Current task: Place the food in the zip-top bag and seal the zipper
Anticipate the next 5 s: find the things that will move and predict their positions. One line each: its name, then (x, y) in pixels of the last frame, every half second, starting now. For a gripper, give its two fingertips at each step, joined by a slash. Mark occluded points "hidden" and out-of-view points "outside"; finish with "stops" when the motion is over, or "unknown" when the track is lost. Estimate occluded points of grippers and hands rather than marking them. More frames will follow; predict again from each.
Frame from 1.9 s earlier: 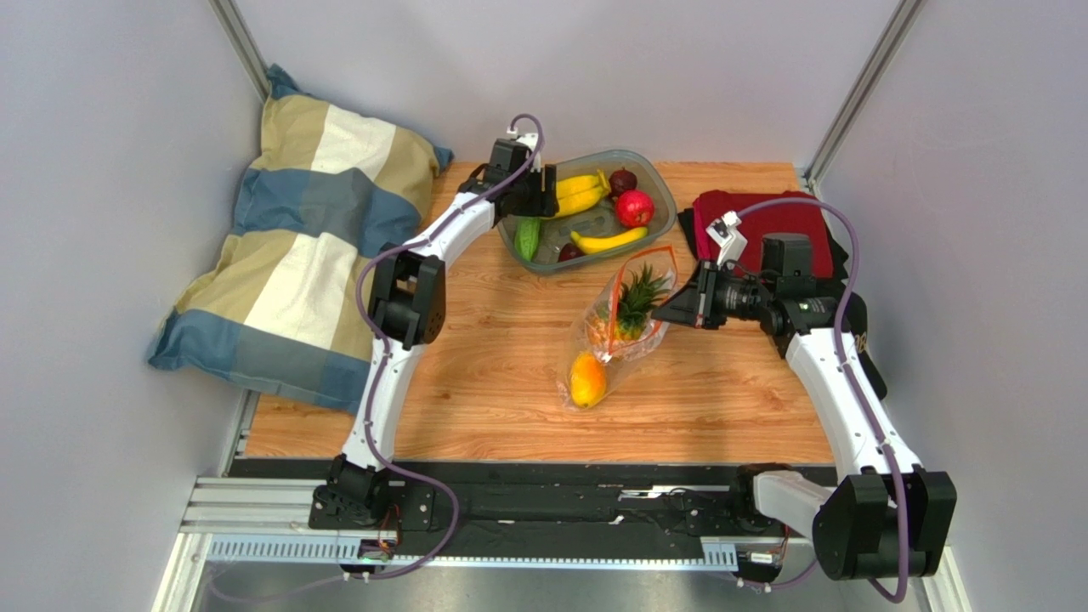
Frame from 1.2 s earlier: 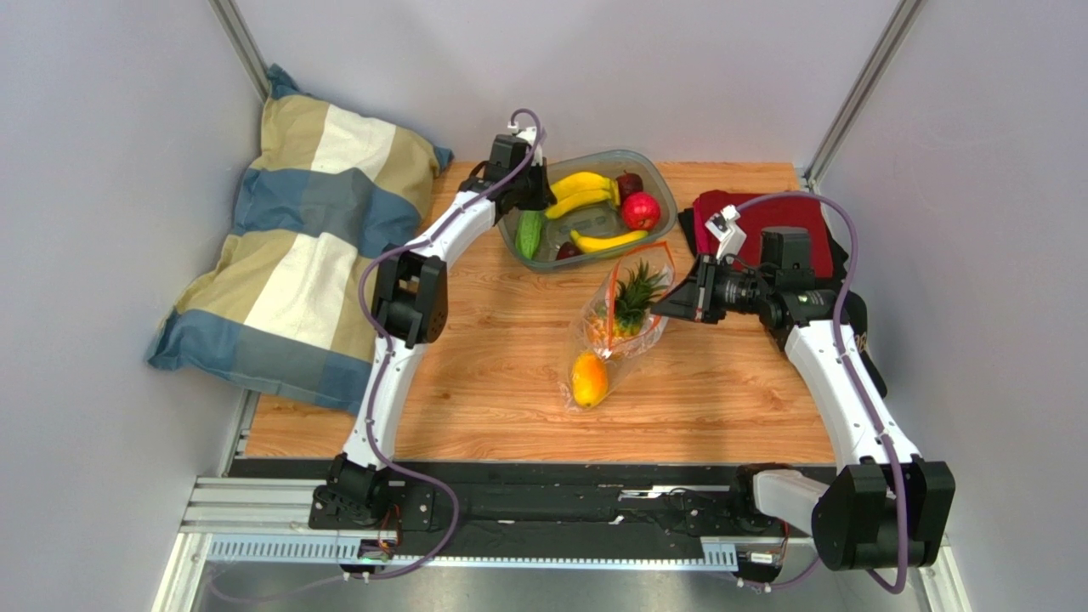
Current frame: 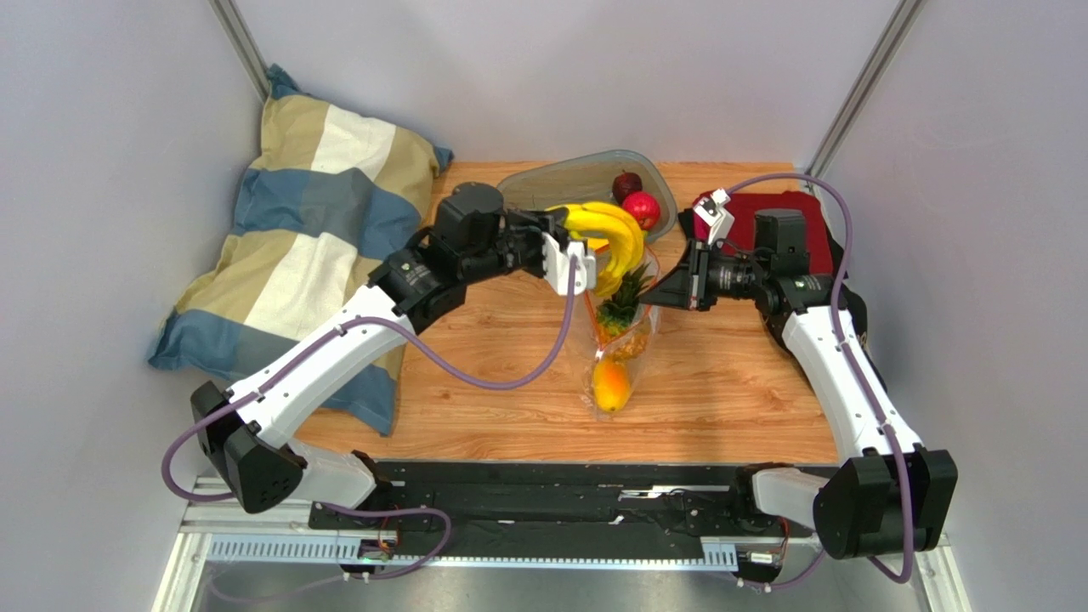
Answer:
clear zip-top bag: (620, 332) (617, 333) (620, 342) (622, 346) (632, 347) (631, 348) (632, 348) (623, 344) (616, 353) (612, 376) (612, 377)
yellow banana bunch: (607, 236) (588, 267) (603, 314) (611, 334) (609, 330) (607, 330) (607, 330) (620, 335) (624, 359) (621, 395) (618, 394)
small pineapple: (624, 318) (624, 325) (626, 323) (628, 341) (641, 343) (641, 343) (641, 343) (614, 332) (604, 335) (597, 379) (593, 380)
orange mango: (610, 384) (612, 389) (649, 386) (661, 386) (665, 388) (666, 389) (666, 389) (649, 394) (617, 418) (631, 429) (634, 426)
robot's left gripper: (566, 220)/(566, 220) (557, 257)/(557, 257) (575, 298)/(575, 298) (598, 325)/(596, 328) (593, 301)/(566, 342) (569, 337)/(537, 366) (577, 335)/(557, 353) (572, 337)/(572, 337) (586, 334)/(586, 334) (594, 395)/(594, 395) (593, 385)/(593, 385)
robot's right gripper: (641, 298)/(641, 298) (641, 300)/(641, 300) (636, 307)/(636, 307) (632, 312)/(632, 312) (631, 314)/(631, 314) (631, 315)/(631, 315) (631, 314)/(631, 314) (633, 314)/(633, 314) (649, 306)/(649, 306) (626, 346)/(626, 346) (620, 334)/(620, 334)

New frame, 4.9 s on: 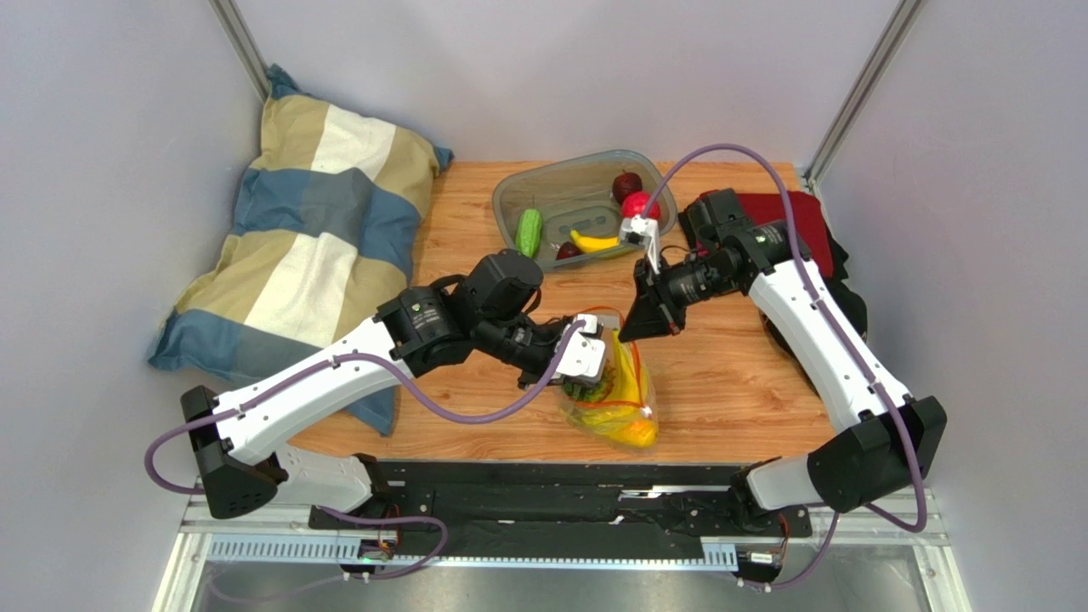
green pepper: (529, 233) (529, 233) (529, 233) (529, 233) (529, 233) (529, 233) (530, 238) (543, 221) (571, 156) (609, 274) (617, 331)
small pineapple: (593, 382) (595, 361) (597, 374) (605, 372) (604, 361) (602, 360) (599, 364) (596, 362) stops
orange mango: (632, 430) (642, 398) (628, 433) (624, 438) (627, 432) (627, 432) (627, 432) (630, 427) stops
robot's left gripper: (592, 385)/(592, 385) (587, 378)/(560, 425) (605, 379)/(605, 379) (602, 349)/(595, 377) (559, 153)/(591, 173) (523, 206)/(557, 213) (521, 226)/(551, 231) (541, 236)/(560, 238) (568, 129)/(582, 147) (617, 279)/(621, 299) (624, 320)/(632, 336)
robot's right gripper: (620, 337)/(620, 337) (619, 334)/(619, 334) (623, 336)/(623, 336) (630, 362)/(630, 362) (639, 340)/(639, 340) (640, 334)/(640, 334) (638, 334)/(638, 334) (635, 327)/(635, 327) stops

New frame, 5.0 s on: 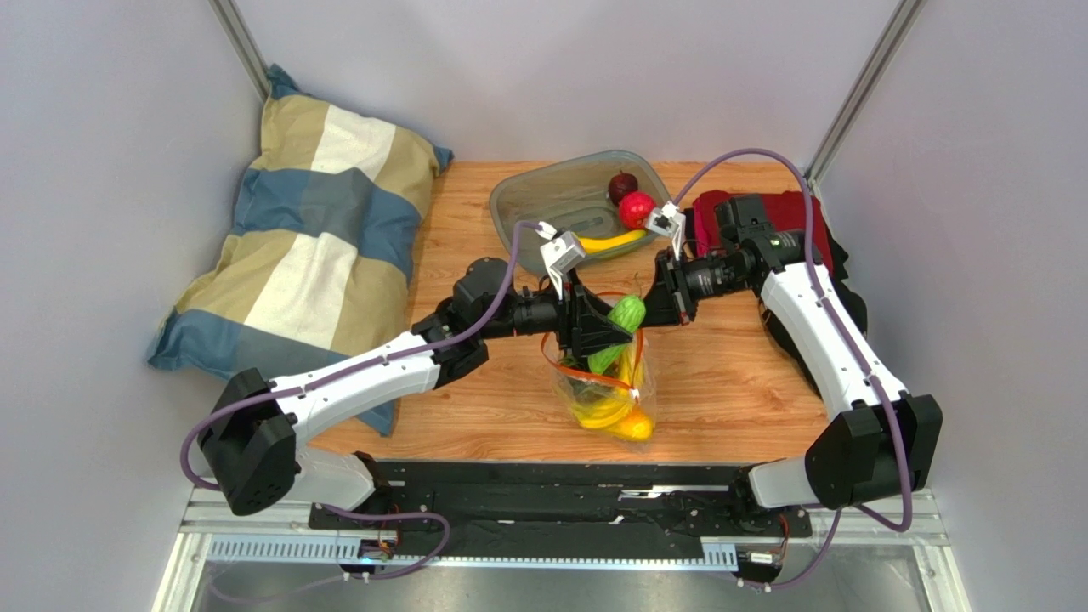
clear zip-top bag: (604, 364) (604, 362) (604, 362) (603, 362) (602, 361) (601, 358) (606, 355) (609, 354) (610, 344) (618, 345) (623, 336)
yellow banana bunch: (609, 393) (610, 393) (610, 393) (610, 393) (610, 391) (609, 390) (607, 392) (607, 392) (615, 367) (617, 368) (624, 362)
green pepper: (617, 332) (590, 357) (590, 355) (587, 354) (581, 338) (595, 322) (616, 348) (623, 360) (616, 348) (618, 352) (626, 344)
small pineapple: (592, 369) (593, 369) (593, 369) (593, 369) (592, 368) (587, 364) (589, 361) (589, 358) (591, 343) (597, 340) (607, 330)
orange mango: (629, 422) (629, 422) (629, 420) (629, 420) (629, 419) (629, 416) (633, 414) (634, 413) (643, 393) stops
robot's left gripper: (624, 320)/(632, 336) (617, 317)/(627, 347) (606, 289)/(622, 321) (605, 311)/(622, 336) (608, 328)/(608, 328) (605, 291)/(607, 292) (627, 322)/(630, 325) (612, 304)/(643, 341) (604, 269)/(611, 282) (640, 353)/(647, 371) (569, 187)/(593, 222)
robot's right gripper: (629, 324)/(629, 324) (627, 322)/(627, 322) (627, 320)/(627, 320) (626, 320)/(626, 320) (625, 319)/(625, 319) (624, 314)/(624, 314) (628, 308)/(628, 308) (628, 306)/(628, 306) (633, 298)/(633, 298) (634, 305)/(634, 305) (651, 301)/(651, 301)

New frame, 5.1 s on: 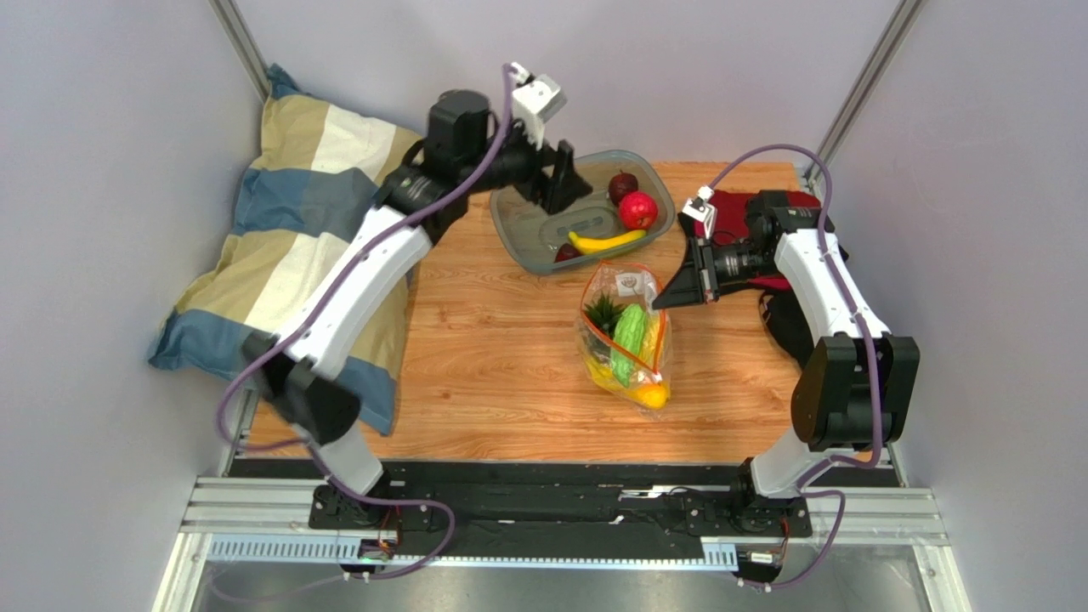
clear zip-top bag: (624, 333) (632, 333) (632, 333) (632, 332) (629, 332) (628, 332) (624, 334) (625, 332) (624, 334) (615, 341) (600, 342)
yellow banana bunch: (626, 360) (631, 357) (631, 357) (630, 357) (627, 357) (627, 356) (628, 352) (629, 351) (628, 353) (613, 366) (595, 373)
small dark red fruit: (566, 253) (566, 253) (566, 253) (553, 245) (559, 203) (614, 277) (607, 301) (605, 301) hidden hidden hidden
small pineapple: (609, 328) (615, 321) (615, 321) (614, 320) (610, 320) (609, 321) (605, 332) (605, 332) (602, 336) (589, 344) (576, 351)
orange mango: (648, 393) (646, 393) (646, 393) (646, 392) (644, 391) (643, 391) (639, 389) (639, 389) (638, 389) (642, 385) (629, 381)
robot's left gripper: (563, 162)/(592, 190) (553, 226)/(582, 238) (553, 243)/(580, 254) (553, 246)/(570, 254) (563, 165)/(579, 181) (631, 274)/(638, 294) (605, 282)/(621, 317) (606, 281)/(592, 327) (616, 314)/(599, 341) (602, 351)/(602, 351) (614, 344)/(614, 344)
robot's right gripper: (654, 304)/(654, 304) (667, 306)/(667, 306) (666, 305)/(666, 305) (666, 303)/(666, 303) (660, 300)/(660, 300) (658, 300)/(658, 300) (658, 297)/(658, 297) (657, 296)/(657, 296) (653, 297)/(653, 297) (615, 294)/(615, 294) (658, 280)/(670, 262)

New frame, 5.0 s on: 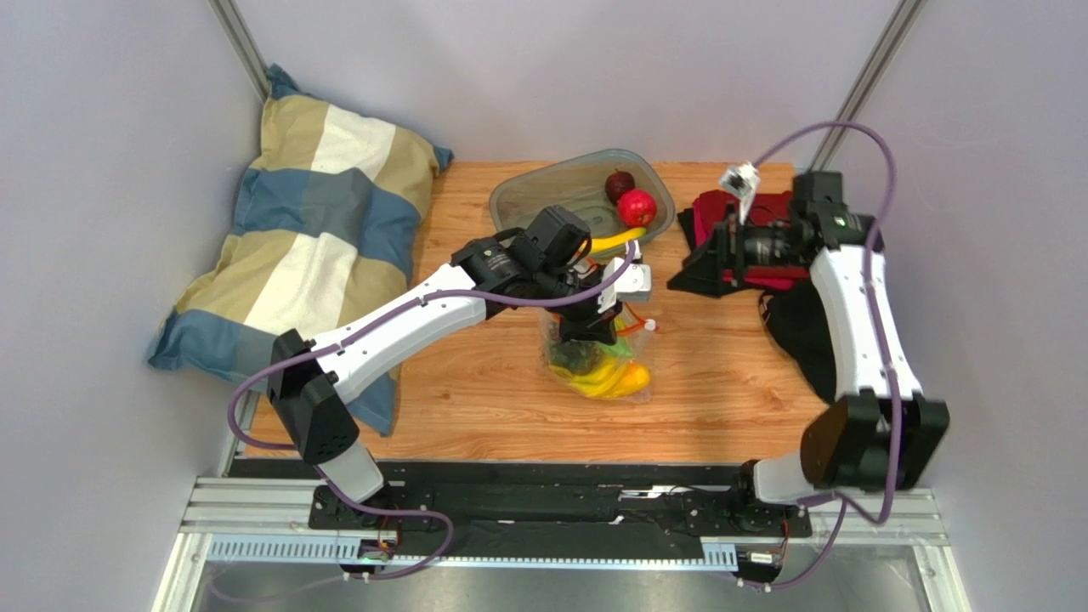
robot's left gripper: (615, 342)/(615, 342) (618, 338)/(618, 338) (616, 343)/(616, 343) (612, 346)/(612, 346) (610, 312)/(611, 344) (644, 290)/(642, 323) (649, 322)/(649, 325) (634, 315)/(634, 317) (631, 311)/(631, 313) (639, 318)/(638, 320) (638, 317)/(638, 319)
robot's right gripper: (665, 284)/(678, 265) (654, 357)/(665, 323) (632, 346)/(638, 319) (634, 336)/(636, 330) (635, 333)/(635, 333) (637, 331)/(637, 331) (637, 332)/(637, 332) (639, 333)/(639, 333) (637, 337)/(641, 317) (635, 329)/(638, 318) (637, 323)/(637, 323)

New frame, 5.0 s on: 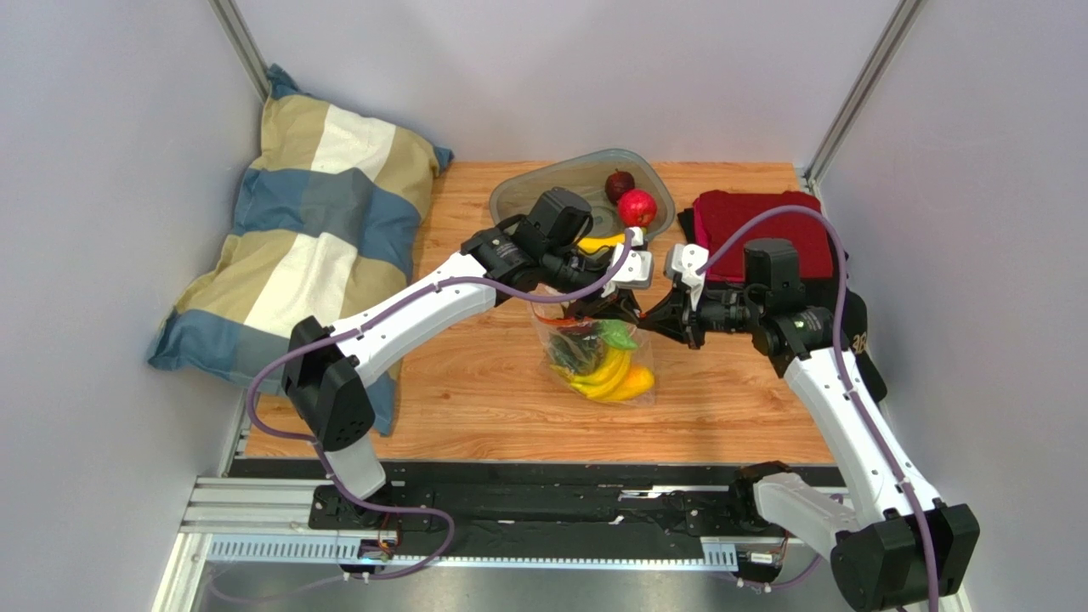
clear zip-top bag: (595, 350) (590, 343) (585, 338) (588, 343) (587, 343) (590, 341) (576, 334) (531, 332) (560, 350) (578, 369) (587, 376)
yellow banana bunch: (600, 374) (598, 367) (596, 362) (597, 369) (598, 370) (603, 365) (584, 360) (545, 352) (563, 377) (584, 394) (592, 405)
green pepper: (612, 335) (610, 327) (606, 321) (607, 332) (608, 331) (609, 327) (584, 320) (539, 315) (575, 339) (598, 353) (604, 364)
small dark red fruit: (576, 323) (574, 321) (571, 318) (571, 327) (570, 328) (567, 323) (539, 315) (494, 317) (523, 332) (546, 344) (552, 350)
small pineapple: (576, 350) (575, 344) (571, 340) (573, 349) (572, 350) (573, 346) (549, 340) (505, 339) (531, 355) (552, 372) (559, 377)
orange mango: (631, 382) (629, 377) (626, 370) (627, 372) (629, 371) (633, 361) (612, 353) (564, 342) (587, 370) (607, 389) (615, 400)
robot's left gripper: (639, 318)/(638, 320) (623, 310)/(623, 312) (610, 297)/(610, 299) (627, 317)/(626, 319) (627, 318)/(627, 320) (588, 304)/(588, 306) (554, 295)/(554, 297) (503, 300)/(503, 302) (547, 319)/(547, 321) (560, 324)/(560, 326) (536, 326)/(536, 328)
robot's right gripper: (637, 323)/(637, 323) (641, 322)/(641, 322) (635, 347)/(647, 302) (628, 333)/(631, 315) (633, 325)/(633, 325) (647, 325)/(647, 325) (655, 321)/(655, 321) (669, 331)/(670, 326) (609, 350)/(616, 305) (593, 337)/(593, 337) (615, 350)/(615, 350)

